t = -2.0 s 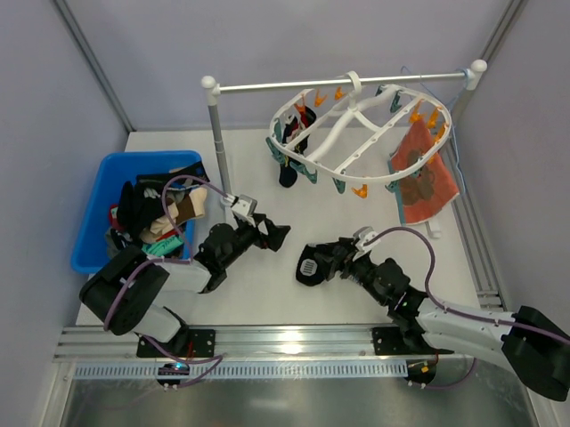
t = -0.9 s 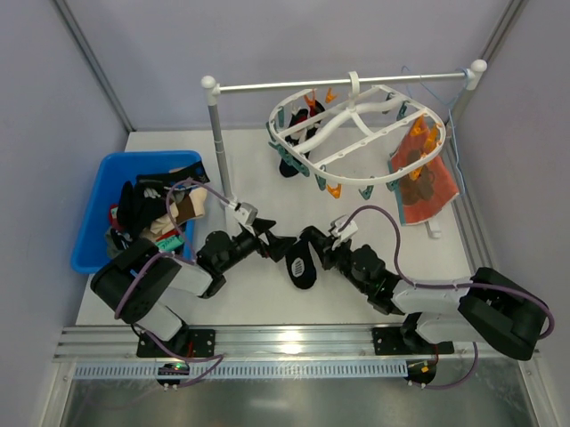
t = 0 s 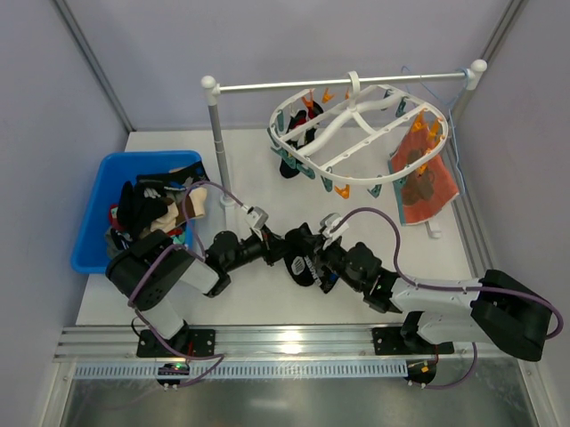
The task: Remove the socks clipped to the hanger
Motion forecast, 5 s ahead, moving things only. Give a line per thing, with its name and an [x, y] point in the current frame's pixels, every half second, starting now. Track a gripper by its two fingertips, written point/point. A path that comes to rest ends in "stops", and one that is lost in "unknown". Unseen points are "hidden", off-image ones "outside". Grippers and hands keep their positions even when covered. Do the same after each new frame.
black sock with white markings: [306, 259] [279, 224] [214, 203] [142, 192] [108, 207] [95, 220] [93, 227] [101, 242] [103, 246] stops
robot's left gripper: [295, 242]/[296, 243] [270, 218]/[270, 218] [207, 199]/[208, 199] [131, 185]/[131, 184] [86, 213]/[86, 212] [103, 228]/[105, 225] [105, 221]/[134, 197] [191, 182]/[227, 170] [245, 190]/[280, 192] [243, 195]/[272, 200] [242, 198]/[270, 204]
robot's right gripper: [299, 237]/[300, 236] [305, 251]/[327, 237] [328, 235]/[357, 225] [325, 233]/[351, 220] [324, 234]/[348, 220] [325, 232]/[349, 218] [325, 232]/[349, 218] [325, 231]/[350, 218] [327, 228]/[351, 213] [328, 242]/[353, 220] [315, 231]/[345, 216]

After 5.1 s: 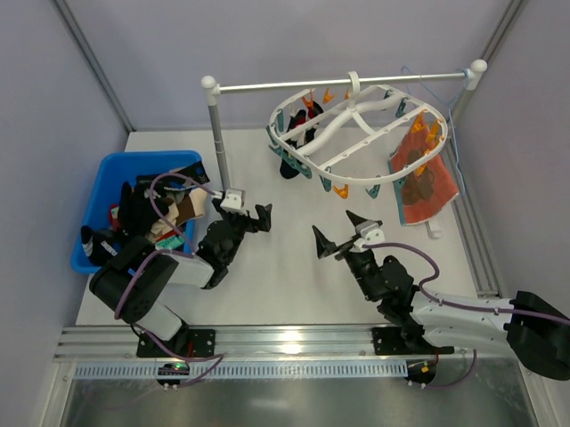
white round clip hanger: [358, 133] [358, 133] [365, 130] [371, 127] [373, 127] [349, 120] [308, 120] [299, 118] [303, 115] [315, 116] [324, 116]
navy Santa sock with yellow buckle: [292, 146] [292, 146] [299, 141] [305, 137] [303, 147] [304, 127] [257, 132] [243, 138] [245, 145] [247, 167] [250, 186]
second navy Santa sock: [309, 128] [309, 128] [317, 125] [326, 121] [321, 128] [323, 111] [272, 119] [252, 126] [248, 132] [248, 151] [249, 166]
white rail rack: [343, 133] [343, 133] [342, 132] [342, 131] [342, 131] [337, 125] stops
robot's left gripper: [242, 199]/[270, 204] [242, 199]/[271, 204] [242, 199]/[271, 204] [242, 199]/[271, 204] [243, 199]/[271, 205] [242, 199]/[270, 205] [240, 200]/[269, 205] [239, 200]/[268, 205] [239, 200]/[268, 205] [233, 202]/[262, 207] [227, 193]/[258, 196]
robot's right gripper: [314, 224]/[346, 210] [315, 203]/[351, 190] [312, 182]/[332, 175] [335, 163]/[341, 162] [363, 166]/[369, 164] [311, 172]/[316, 170] [265, 177]/[269, 173] [289, 178]/[295, 175] [336, 160]/[342, 158] [370, 143]/[376, 143] [390, 136]/[396, 137]

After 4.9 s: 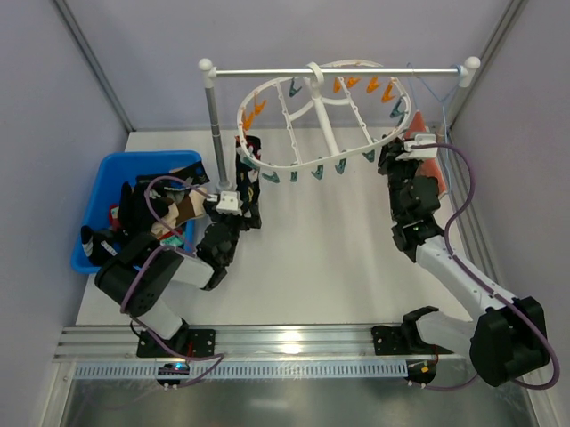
white round clip hanger: [324, 117] [325, 116] [326, 116] [326, 116] [324, 117] [319, 116] [319, 116] [317, 115] [315, 115] stops
navy Santa sock with yellow buckle: [249, 185] [251, 189] [252, 192] [277, 207] [302, 220] [305, 220] [309, 224] [312, 222] [315, 221] [320, 225] [326, 228]
second navy Santa sock: [248, 165] [251, 168] [253, 170] [257, 183] [264, 197] [268, 198] [263, 193] [266, 195] [269, 196] [277, 203] [286, 210]
robot's left gripper: [227, 197]/[257, 200] [245, 188]/[254, 188] [246, 198]/[246, 198] [275, 217]/[276, 217] [311, 228]/[311, 228] [308, 217]/[308, 218] [320, 234]/[321, 234] [317, 234]/[327, 239] [283, 196]/[314, 204] [272, 187]/[299, 192] [277, 182]/[305, 189]
robot's right gripper: [388, 136]/[394, 136] [390, 136]/[396, 136] [373, 159]/[405, 158] [338, 214]/[365, 202] [325, 232]/[347, 209] [307, 266]/[323, 239] [302, 259]/[320, 235] [314, 243]/[315, 242] [319, 233]/[320, 233] [343, 223]/[344, 222] [325, 237]/[326, 236]

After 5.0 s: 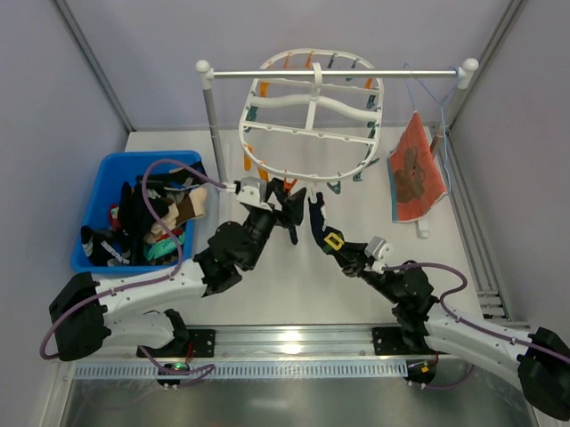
navy Santa sock with yellow buckle: [326, 229] [316, 232] [312, 231] [314, 230] [316, 230] hidden hidden hidden hidden [317, 224] [309, 230]
second navy Santa sock: [287, 211] [285, 213] [278, 209] [278, 205] [278, 205] [279, 206] [283, 208] [281, 209] [280, 198] [278, 190] [277, 199]
robot's left gripper: [278, 181]/[305, 188] [297, 185]/[321, 193] [295, 181]/[319, 187] [297, 178]/[316, 182] [300, 181]/[319, 183] [308, 186]/[324, 187] [311, 180]/[317, 181] [312, 184]/[315, 185] [303, 175]/[307, 176] [305, 164]/[311, 165] [310, 175]/[315, 176]
robot's right gripper: [323, 238]/[324, 237] [308, 257]/[308, 256] [306, 260]/[306, 259] [306, 259]/[307, 258] [305, 261]/[305, 259] [308, 260]/[309, 259] [305, 265]/[306, 264] [306, 265]/[307, 264] [306, 266]/[306, 265] [306, 261]/[307, 260] [304, 268]/[310, 255]

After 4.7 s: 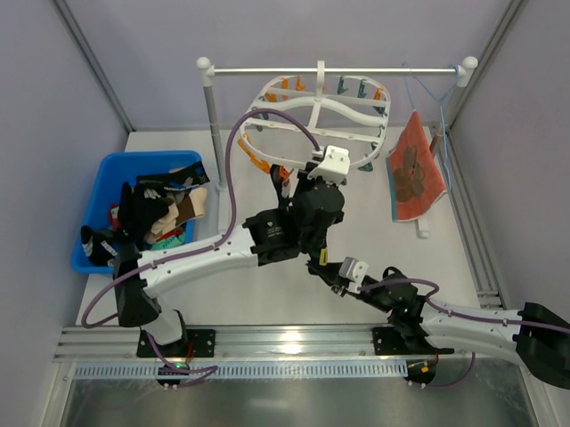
white round clip hanger: [314, 121] [314, 124] [314, 127] [313, 127] [311, 130] [309, 133] [309, 133] [309, 130] stops
navy Santa sock with yellow buckle: [318, 227] [302, 233] [285, 238] [289, 239] [285, 239] [280, 239] [278, 246] [282, 244] [285, 242] hidden hidden
second navy Santa sock: [281, 195] [273, 202] [266, 210] hidden hidden hidden hidden hidden [260, 216] [267, 217] [275, 218]
white rail rack: [335, 124] [334, 125] [334, 127] [332, 129] [330, 132] stops
robot's left gripper: [311, 172]/[316, 173] [302, 183]/[307, 185] [296, 187]/[300, 189] [304, 192]/[308, 194] [302, 197]/[306, 199] [296, 200]/[300, 202] [298, 203]/[302, 206] [276, 199]/[306, 213] [277, 195]/[312, 208] [278, 198]/[309, 207] [284, 194]/[307, 197]
robot's right gripper: [306, 262]/[307, 261] [305, 265]/[322, 240] [302, 266]/[319, 239] [287, 266]/[301, 237] [274, 249]/[291, 224] [276, 249]/[290, 227] [274, 248]/[275, 247] [276, 243]/[277, 242] stops

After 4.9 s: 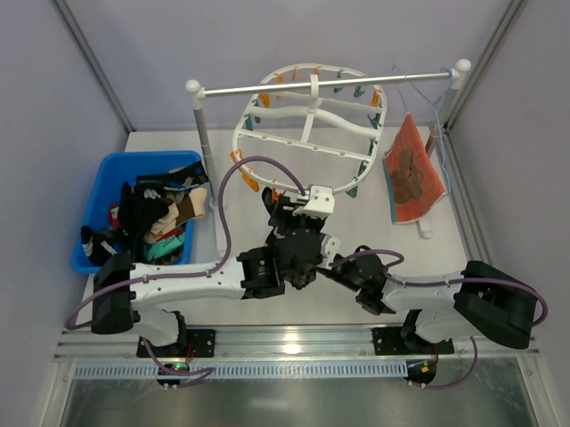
white round clip hanger: [309, 128] [315, 126] [321, 124] [326, 124] [331, 124] [340, 126] [346, 127] [349, 130] [344, 130] stops
navy Santa sock with yellow buckle: hidden hidden hidden hidden hidden hidden hidden [309, 239] [304, 239] [289, 243] [294, 244]
second navy Santa sock: [274, 218] [278, 216] [283, 214] [284, 214] [285, 212] [289, 211] [291, 210] [288, 210] [283, 211] [272, 200] [284, 203]
robot's left gripper: [283, 195]/[307, 198] [284, 188]/[306, 191] [295, 186]/[298, 186] [289, 185]/[307, 189] [293, 182]/[305, 185] [296, 180]/[302, 182] [298, 179]/[302, 180] [293, 179]/[302, 181] [298, 183]/[302, 184] [291, 180]/[302, 183] [281, 184]/[314, 197]
robot's right gripper: [277, 239]/[277, 238] [276, 241]/[277, 240] [276, 241]/[276, 240] [277, 246]/[277, 245] [276, 246]/[277, 245] [275, 248]/[276, 247] [275, 248]/[276, 247] [279, 249]/[280, 248] [281, 250]/[282, 249] [285, 249]/[285, 248] [290, 249]/[291, 248]

